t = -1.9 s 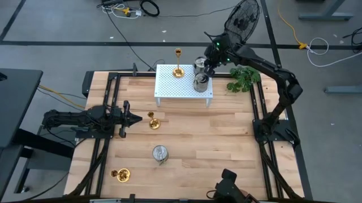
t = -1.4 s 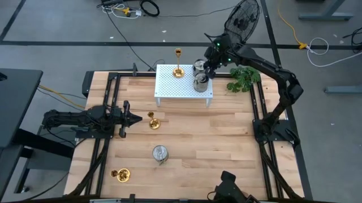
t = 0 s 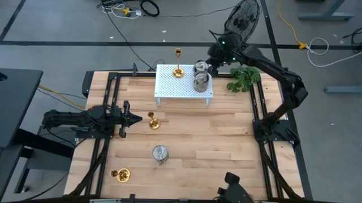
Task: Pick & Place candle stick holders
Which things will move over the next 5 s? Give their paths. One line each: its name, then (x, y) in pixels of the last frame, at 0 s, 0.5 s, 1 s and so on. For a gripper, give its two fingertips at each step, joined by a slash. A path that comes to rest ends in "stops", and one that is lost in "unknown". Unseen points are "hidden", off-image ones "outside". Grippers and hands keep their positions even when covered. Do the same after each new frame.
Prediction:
robot's right gripper: (206, 63)/(206, 63) (199, 63)/(199, 63) (190, 70)/(190, 70) (184, 80)/(184, 80) (178, 97)/(178, 97) (188, 112)/(188, 112) (203, 121)/(203, 121) (212, 119)/(212, 119) (217, 119)/(217, 118) (219, 118)/(219, 118) (223, 117)/(223, 116)

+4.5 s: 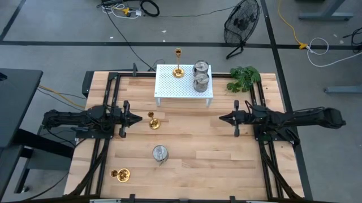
robot's right gripper: (219, 118)/(219, 118) (223, 117)/(223, 116) (226, 117)/(226, 116) (227, 116)/(227, 115) (227, 119)/(227, 118) stops

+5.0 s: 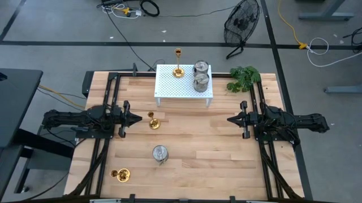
robot's left gripper: (142, 118)/(142, 119) (142, 119)/(142, 120) (140, 118)/(140, 118) (140, 117)/(139, 118) (138, 116)/(138, 116) (135, 111)/(135, 111) (139, 112)/(139, 112) (146, 115)/(146, 115) (146, 118)/(146, 118) (146, 115)/(146, 115) (147, 102)/(147, 103)

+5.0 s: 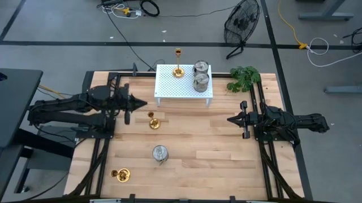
robot's left gripper: (147, 102)/(147, 103) (145, 86)/(145, 86) (144, 83)/(144, 83) (156, 81)/(156, 81) (165, 73)/(165, 74) (169, 68)/(171, 70) (172, 63)/(177, 70) (176, 57)/(181, 63) (179, 55)/(184, 61) (174, 57)/(178, 65) (168, 56)/(172, 65)

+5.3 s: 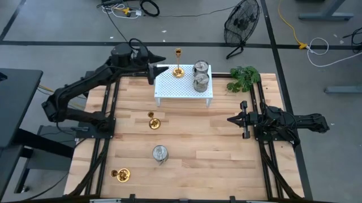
robot's left gripper: (166, 59)/(168, 68) (164, 62)/(167, 71) (164, 63)/(166, 72) (163, 61)/(166, 70) (162, 59)/(166, 68) (167, 61)/(171, 69) (173, 60)/(178, 67) (177, 58)/(183, 65) (178, 57)/(183, 62) stops

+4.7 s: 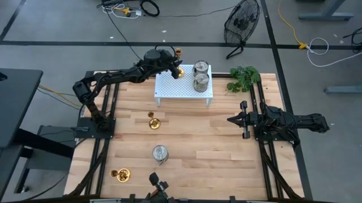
tall gold candlestick holder: (178, 64) (178, 64) (178, 64) (177, 63) (177, 62) (175, 60) (172, 58) (170, 58) (168, 57) (166, 55) (165, 52)
robot's left gripper: (179, 58)/(182, 61) (180, 59)/(182, 61) (180, 59)/(182, 60) (180, 59)/(182, 60) (180, 58)/(181, 59) (179, 55)/(179, 56) (174, 53)/(174, 54) (173, 54)/(173, 54) (171, 52)/(172, 53) (169, 50)/(170, 51) (166, 47)/(166, 48)

